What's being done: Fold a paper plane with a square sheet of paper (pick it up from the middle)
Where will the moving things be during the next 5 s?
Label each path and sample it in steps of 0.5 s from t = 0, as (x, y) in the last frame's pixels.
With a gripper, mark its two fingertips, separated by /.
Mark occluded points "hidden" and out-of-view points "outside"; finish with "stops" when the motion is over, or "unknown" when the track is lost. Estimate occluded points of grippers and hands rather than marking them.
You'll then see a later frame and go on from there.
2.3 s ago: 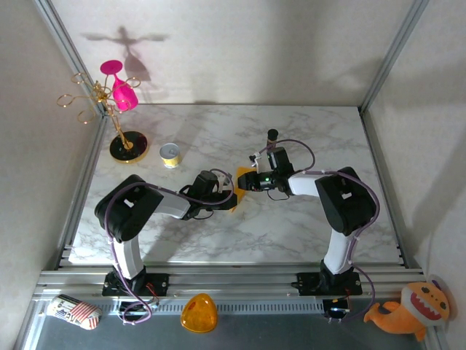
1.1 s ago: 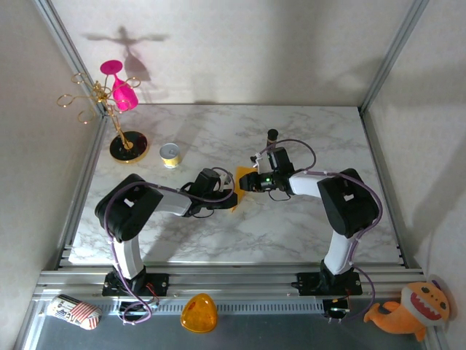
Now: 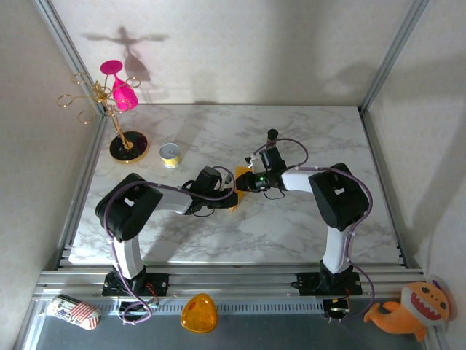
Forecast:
robot's left gripper: (238, 201)/(238, 201) (238, 201)/(238, 201) (234, 203)/(237, 202) (231, 196)/(233, 195) (243, 196)/(244, 196) (241, 200)/(241, 200) (239, 203)/(240, 203) (236, 208)/(236, 208) (232, 210)/(232, 210) (240, 198)/(240, 198) (235, 202)/(235, 202)

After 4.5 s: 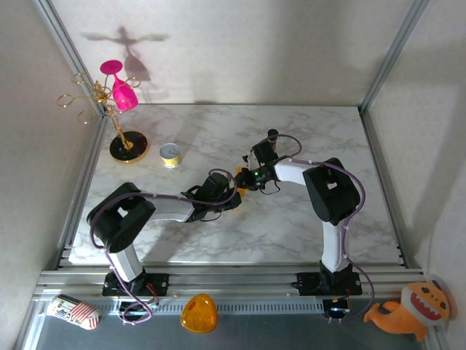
robot's right gripper: (236, 187)/(240, 188) (236, 186)/(240, 187) (242, 177)/(246, 178) (239, 191)/(239, 191) (237, 193)/(238, 193) (237, 193)/(238, 193) (238, 192)/(238, 192) (243, 180)/(244, 181) (241, 188)/(242, 188) (243, 187)/(244, 187) (258, 167)/(259, 168)

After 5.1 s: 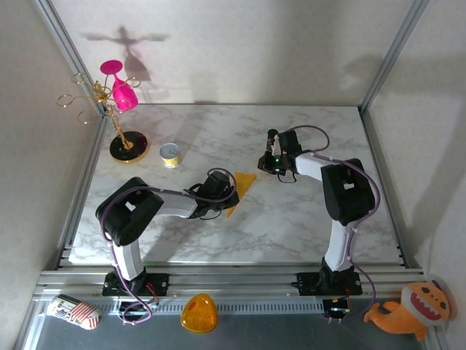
orange paper plane: (240, 190) (240, 191) (240, 191) (240, 191) (242, 190) (242, 190) (242, 190) (242, 190) (242, 190) (234, 183) (227, 183)
robot's left gripper: (236, 198)/(236, 198) (237, 198)/(237, 198) (244, 194)/(244, 194) (239, 202)/(239, 202) (227, 220)/(227, 220) (195, 180)/(207, 175) (169, 180)/(189, 169) (167, 182)/(189, 171) (166, 182)/(188, 171) (158, 183)/(178, 170) (168, 191)/(182, 175)
robot's right gripper: (258, 167)/(260, 167) (240, 185)/(241, 185) (241, 188)/(242, 188) (240, 188)/(242, 188) (240, 187)/(242, 187) (242, 170)/(252, 172) (232, 183)/(246, 184) (236, 186)/(248, 187) (241, 185)/(246, 185) (239, 180)/(239, 180) (217, 172)/(217, 172)

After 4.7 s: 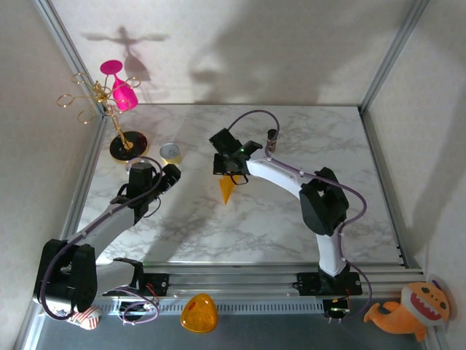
orange paper plane: (228, 179) (226, 185) (226, 189) (228, 189) (228, 189) (228, 186) (228, 187) (229, 189) stops
robot's left gripper: (158, 186)/(175, 171) (174, 192)/(186, 176) (198, 198)/(205, 189) (213, 191)/(219, 184) (219, 186)/(221, 184) (215, 185)/(215, 185) (212, 187)/(212, 187) (210, 189)/(214, 185) (216, 189)/(219, 187) (221, 193)/(225, 190) (226, 199)/(232, 196)
robot's right gripper: (223, 168)/(224, 168) (223, 178)/(223, 178) (234, 184)/(235, 184) (233, 183)/(235, 183) (234, 183)/(235, 183) (240, 181)/(241, 181) (242, 185)/(243, 186) stops

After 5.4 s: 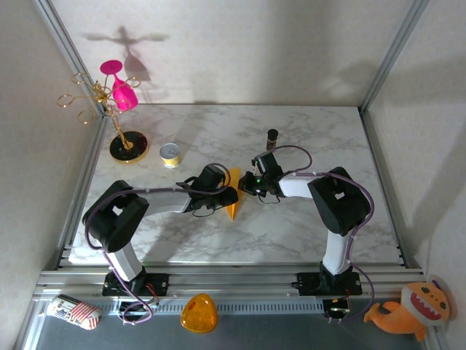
orange paper plane: (232, 191) (231, 192) (231, 192) (231, 192) (231, 192) (231, 190) (227, 175) (224, 161) (225, 160) (227, 158) (228, 156)
robot's left gripper: (228, 201)/(236, 198) (228, 200)/(238, 197) (227, 200)/(239, 198) (227, 200)/(236, 198) (227, 199)/(233, 197) (230, 197)/(232, 197) (226, 180)/(226, 180) (223, 164)/(225, 164) (220, 168)/(226, 168) (220, 169)/(228, 168) (218, 167)/(229, 166)
robot's right gripper: (239, 187)/(240, 188) (238, 186)/(240, 186) (238, 186)/(239, 186) (238, 186)/(239, 187) (238, 186)/(239, 187) (238, 185)/(241, 186) (249, 168)/(260, 174) (259, 169)/(272, 176) stops

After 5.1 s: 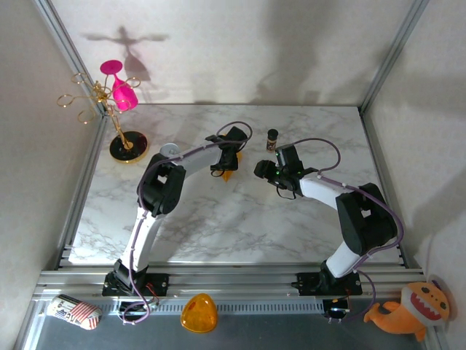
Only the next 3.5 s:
robot's left gripper: (218, 166)/(230, 166) (219, 165)/(230, 165) (219, 159)/(231, 159) (203, 141)/(222, 137) (116, 179)/(139, 162) (112, 192)/(136, 178) (126, 175)/(152, 168) (128, 170)/(153, 163)
robot's right gripper: (258, 171)/(271, 177) (258, 171)/(271, 177) (258, 170)/(271, 177) (264, 159)/(285, 168) (319, 152)/(344, 164) (319, 166)/(344, 172) (311, 167)/(336, 169) (312, 167)/(337, 169)

